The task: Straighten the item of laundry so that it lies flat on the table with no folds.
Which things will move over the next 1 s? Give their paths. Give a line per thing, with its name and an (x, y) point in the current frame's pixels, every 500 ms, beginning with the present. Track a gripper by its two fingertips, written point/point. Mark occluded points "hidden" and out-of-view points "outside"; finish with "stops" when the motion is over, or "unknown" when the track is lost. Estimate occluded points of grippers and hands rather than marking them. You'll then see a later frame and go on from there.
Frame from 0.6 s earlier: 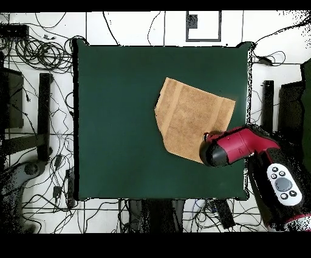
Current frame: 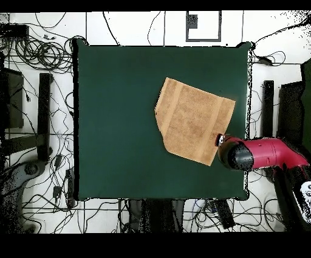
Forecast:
gripper: (229, 137)/(229, 137) (220, 133)/(220, 133) (207, 131)/(207, 131)

